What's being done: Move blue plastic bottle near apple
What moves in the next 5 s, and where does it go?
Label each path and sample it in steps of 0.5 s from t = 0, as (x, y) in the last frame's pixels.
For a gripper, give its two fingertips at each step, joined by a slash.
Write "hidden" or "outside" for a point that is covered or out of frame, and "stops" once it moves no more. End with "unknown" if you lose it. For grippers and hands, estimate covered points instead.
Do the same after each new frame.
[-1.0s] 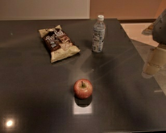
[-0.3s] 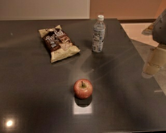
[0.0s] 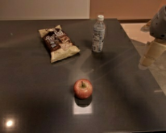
clear plastic bottle with blue label: (99, 35) (99, 35) (99, 35) (99, 35) (99, 35) (99, 35) (99, 35) (98, 35) (98, 35) (100, 39) (101, 46)
robot gripper with beige fingers: (142, 68)/(142, 30) (134, 57)/(137, 26) (126, 51)/(132, 25) (115, 51)/(122, 27) (105, 50)/(113, 29) (100, 47)/(108, 29) (95, 44)/(102, 29) (95, 43)/(101, 30) (94, 42)/(100, 32) (97, 47)/(102, 36) (99, 55)/(104, 42)

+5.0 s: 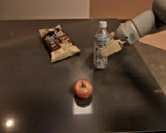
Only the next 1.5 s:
clear plastic bottle with blue label: (101, 46) (103, 54) (104, 61) (104, 64)
robot gripper with beige fingers: (99, 55)/(104, 42) (102, 64)/(106, 51) (102, 71)/(107, 57) (102, 75)/(107, 60)

